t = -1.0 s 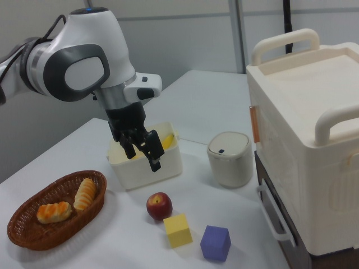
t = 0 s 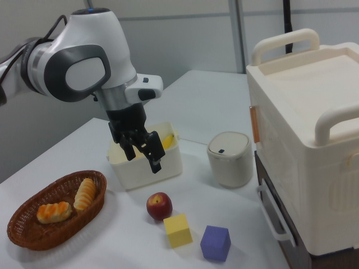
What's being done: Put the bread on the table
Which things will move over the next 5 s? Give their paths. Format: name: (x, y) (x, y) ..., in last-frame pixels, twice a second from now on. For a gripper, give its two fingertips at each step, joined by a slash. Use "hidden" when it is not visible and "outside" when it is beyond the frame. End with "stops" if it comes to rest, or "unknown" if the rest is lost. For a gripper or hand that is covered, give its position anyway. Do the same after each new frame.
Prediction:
long striped bread roll: (85, 195) (85, 195) (85, 195) (85, 195) (85, 195) (85, 195) (85, 195) (85, 192) (88, 184) (102, 182) (140, 197)
gripper: (157, 171)/(134, 160) (159, 173)/(134, 164) (168, 178)/(141, 172) (174, 193)/(146, 188) (162, 191)/(134, 187) (115, 182)/(90, 181) (97, 194)/(74, 193) (95, 202)/(75, 202) (92, 198)/(83, 198) (103, 183)/(94, 182) (161, 195)/(147, 191)

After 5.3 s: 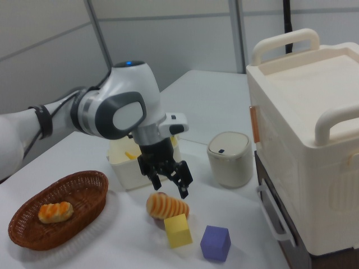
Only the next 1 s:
long striped bread roll: (167, 207) (161, 220) (158, 228)
gripper: (185, 197)/(160, 189) (174, 173)/(150, 165) (157, 170)/(135, 158)

